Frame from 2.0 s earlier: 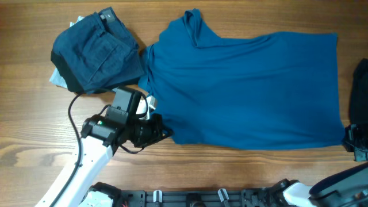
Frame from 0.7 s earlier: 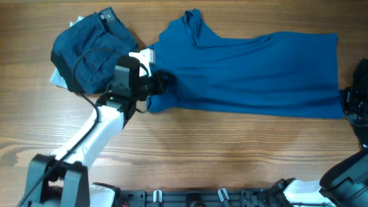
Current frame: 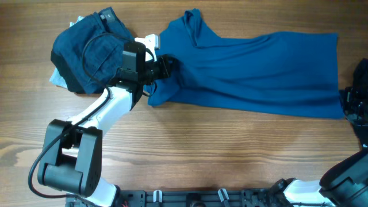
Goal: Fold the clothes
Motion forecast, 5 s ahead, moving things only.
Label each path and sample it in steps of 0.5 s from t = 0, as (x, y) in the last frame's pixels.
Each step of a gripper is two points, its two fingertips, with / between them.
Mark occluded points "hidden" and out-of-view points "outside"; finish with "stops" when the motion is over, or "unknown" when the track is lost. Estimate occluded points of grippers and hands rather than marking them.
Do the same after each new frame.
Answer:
robot's left gripper: (174, 60)/(175, 60) (162, 77)/(183, 71) (158, 85)/(180, 80) (161, 92)/(183, 88) (162, 92)/(184, 88) (162, 92)/(184, 88) (165, 62)/(190, 64) (175, 35)/(197, 37) (173, 49)/(196, 49) (157, 54)/(183, 53) (152, 85)/(177, 83)
robot's right gripper: (341, 92)/(341, 92) (343, 89)/(342, 94) (334, 93)/(334, 108) (325, 106)/(327, 114) (330, 96)/(330, 97) (319, 86)/(318, 92) (323, 58)/(324, 64) (291, 26)/(293, 29) (310, 34)/(322, 45) (325, 100)/(336, 115) (322, 110)/(323, 113)

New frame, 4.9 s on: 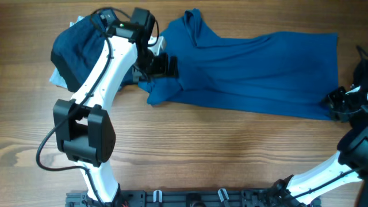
blue t-shirt: (246, 70) (246, 70) (246, 70) (247, 70) (247, 70) (247, 70) (242, 80) (240, 88) stops
robot's left gripper: (152, 79)/(178, 77) (158, 96)/(168, 94) (157, 88)/(157, 88) (158, 67)/(162, 67) (141, 89)/(163, 88) (155, 89)/(155, 89) (149, 117)/(149, 117) (135, 127)/(154, 123) (151, 56)/(170, 55) (168, 47)/(185, 44) (181, 49)/(193, 48)
robot's right gripper: (320, 106)/(324, 112) (323, 115)/(323, 115) (323, 115)/(323, 115) (323, 115)/(323, 115) (323, 115)/(323, 115) (323, 114)/(323, 115) (330, 133)/(331, 133) (340, 115)/(348, 133) (327, 65)/(338, 82) stops

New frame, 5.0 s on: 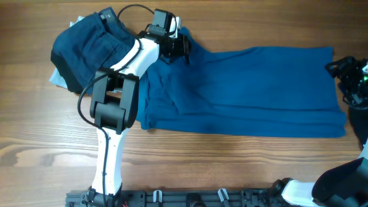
blue t-shirt: (239, 90) (239, 90) (239, 90) (239, 90) (239, 91) (239, 93) (240, 94) (240, 96) (240, 102) stops
robot's left gripper: (181, 49)/(193, 48) (180, 48)/(194, 45) (188, 49)/(199, 48) (189, 51)/(189, 51) (184, 42)/(184, 42) (189, 46)/(189, 46) (198, 47)/(199, 47) (197, 51)/(197, 51) (184, 66)/(184, 66) (173, 89)/(175, 89) (153, 85)/(173, 85)
robot's right gripper: (327, 66)/(339, 83) (328, 65)/(340, 82) (328, 65)/(339, 82) (329, 65)/(340, 80) (325, 57)/(337, 70) (320, 44)/(331, 57) (314, 43)/(324, 54) (324, 53)/(324, 54) (346, 62)/(346, 62) (346, 77)/(346, 77) (346, 78)/(346, 78)

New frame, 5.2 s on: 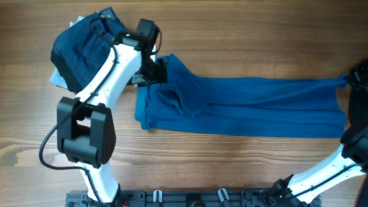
blue t-shirt: (237, 103) (237, 103) (237, 103) (237, 105) (237, 105) (237, 105) (237, 105) (237, 104) (230, 101) (214, 102) (210, 102)
robot's left gripper: (149, 84)/(165, 82) (163, 89)/(168, 88) (160, 88)/(160, 88) (159, 100)/(159, 100) (150, 105)/(163, 102) (145, 98)/(163, 93) (145, 93)/(166, 88) (143, 92)/(166, 86) stops
robot's right gripper: (346, 78)/(346, 79) (346, 78)/(346, 79) (347, 75)/(347, 75) (358, 80)/(358, 80) (355, 76)/(360, 88) (352, 78)/(365, 91) (327, 105)/(343, 114) (329, 109)/(329, 110) (323, 73)/(323, 74) (246, 94)/(246, 94) (235, 95)/(243, 95)

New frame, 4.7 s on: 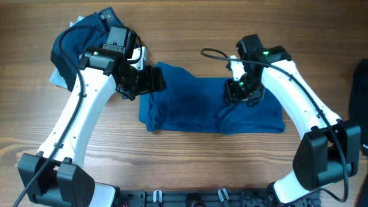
robot's right gripper: (224, 101)/(235, 100) (249, 97)/(258, 99) (233, 96)/(243, 95) (239, 88)/(242, 88) (234, 115)/(234, 115) (235, 102)/(236, 102) (242, 114)/(243, 114) (249, 103)/(250, 103) (238, 131)/(238, 131) (269, 121)/(270, 121) (252, 117)/(255, 118)

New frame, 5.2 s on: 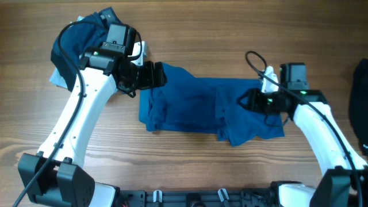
blue t-shirt: (210, 104) (209, 104) (208, 103) (208, 103) (208, 103) (205, 102) (199, 100) (193, 98) stops
robot's left gripper: (141, 85)/(166, 80) (141, 84)/(166, 80) (141, 84)/(166, 79) (140, 87)/(167, 82) (136, 105)/(160, 97) (172, 104)/(180, 102) (152, 80)/(152, 80) (189, 85)/(210, 94) (179, 75)/(179, 75) (218, 105)/(218, 105) (184, 83)/(188, 83)
robot's right gripper: (237, 101)/(246, 103) (228, 105)/(229, 106) (221, 85)/(221, 85) (239, 93)/(248, 96) (245, 88)/(256, 91) (245, 87)/(256, 90) (256, 83)/(266, 87) (258, 82)/(269, 86) (246, 87)/(256, 88) (247, 85)/(257, 87) (224, 91)/(233, 92)

